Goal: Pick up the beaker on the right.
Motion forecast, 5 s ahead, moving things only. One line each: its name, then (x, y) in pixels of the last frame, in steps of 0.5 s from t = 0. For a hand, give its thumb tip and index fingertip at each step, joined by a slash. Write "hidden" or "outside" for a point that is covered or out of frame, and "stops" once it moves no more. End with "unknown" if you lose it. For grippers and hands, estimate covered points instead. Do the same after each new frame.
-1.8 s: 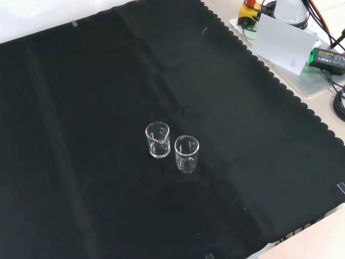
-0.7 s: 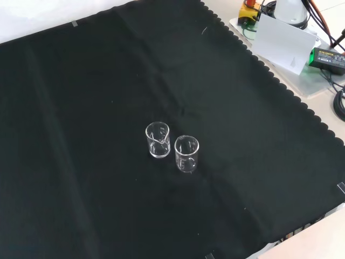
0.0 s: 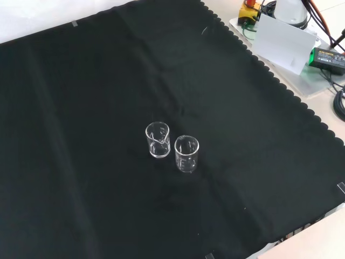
white five-fingered robot hand: outside outside (156, 32)/(123, 28) (153, 44)/(118, 40) (149, 67)/(115, 68) (149, 84)/(114, 89) (156, 94)/(119, 103) (160, 100)/(122, 110) (164, 106)/(125, 118) (167, 113)/(128, 126) (169, 118)/(129, 132)

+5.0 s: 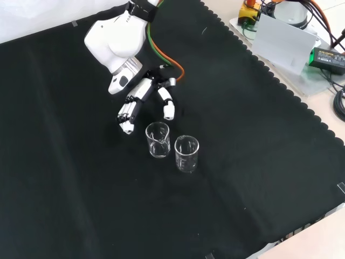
white five-fingered robot hand: (169, 118)/(129, 132) (170, 122)/(130, 135) (172, 125)/(133, 140) (173, 128)/(136, 143) (174, 130)/(137, 146) (174, 131)/(137, 147) (173, 130)/(137, 145) (174, 133)/(138, 148) (173, 134)/(139, 148) (174, 136)/(145, 150) (175, 133)/(148, 145)

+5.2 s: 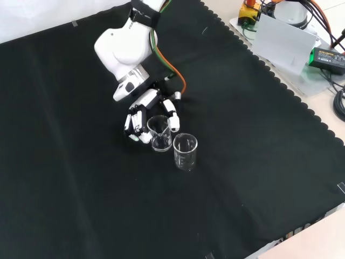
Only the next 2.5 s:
clear glass beaker: (160, 133) (159, 126) (158, 119) (160, 115) (162, 113) (164, 110)
white five-fingered robot hand: (175, 130)/(148, 141) (174, 123)/(147, 133) (174, 116)/(146, 126) (175, 113)/(148, 123) (178, 110)/(150, 121) (180, 107)/(153, 119)

